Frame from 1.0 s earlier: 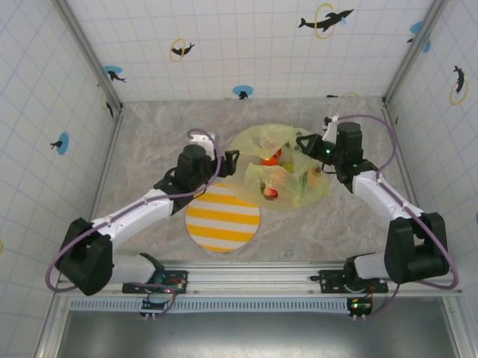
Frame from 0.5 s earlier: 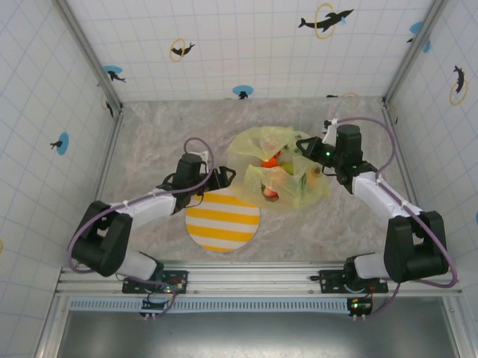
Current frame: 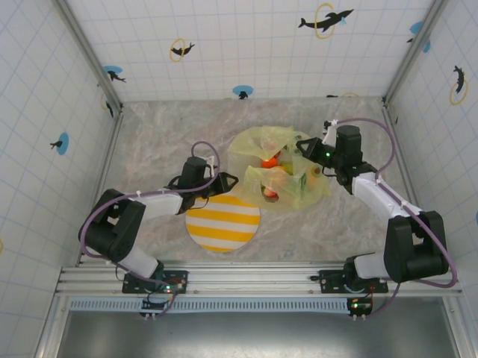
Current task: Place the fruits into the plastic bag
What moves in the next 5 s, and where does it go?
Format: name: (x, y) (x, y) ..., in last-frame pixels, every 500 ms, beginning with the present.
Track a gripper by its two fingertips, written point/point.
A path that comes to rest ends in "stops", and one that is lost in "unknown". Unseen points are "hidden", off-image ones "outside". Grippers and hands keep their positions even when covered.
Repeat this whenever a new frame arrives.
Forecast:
yellow-green plastic bag: (279, 168) (278, 165) (277, 155) (281, 146) (284, 151) (291, 149) (284, 154) (278, 155) (273, 155) stops
orange fruit: (269, 162) (270, 161) (274, 164) (286, 159) (289, 166) (291, 173) (288, 172) stops
red fruit: (274, 153) (273, 153) (271, 155) (272, 153) (275, 156) (278, 157) (279, 162) stops
green fruit: (288, 169) (288, 171) (282, 182) (272, 194) (274, 199) (277, 199) (270, 202) (267, 202) stops
peach-colored fruit: (277, 174) (275, 174) (268, 176) (265, 176) (267, 182) (272, 183) (265, 183) (258, 183) stops
robot's left gripper: (231, 182)/(237, 180) (239, 176)/(239, 176) (248, 151)/(248, 151) (256, 128)/(256, 128) (267, 139)/(267, 139) (267, 134)/(267, 134) (266, 132)/(266, 132) (254, 139)/(261, 136) (226, 125)/(247, 124) (185, 140)/(211, 137) (154, 171)/(180, 162)
robot's right gripper: (297, 143)/(297, 143) (299, 143)/(299, 143) (306, 140)/(306, 140) (315, 125)/(316, 125) (310, 136)/(311, 136) (312, 129)/(313, 130) (308, 129)/(309, 130) (307, 131)/(312, 132) (316, 107)/(336, 112) (340, 114)/(367, 121) (345, 153)/(374, 161)

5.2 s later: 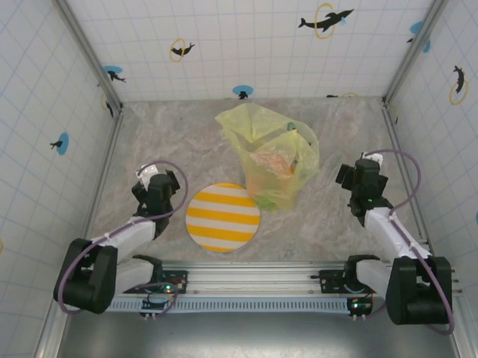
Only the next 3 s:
robot's left gripper: (141, 182)/(166, 171) (135, 194)/(160, 185) (134, 191)/(159, 184) (140, 189)/(165, 183) stops
robot's right gripper: (346, 167)/(374, 175) (343, 182)/(369, 191) (340, 182)/(366, 190) (339, 184)/(365, 191) (338, 181)/(364, 187) stops

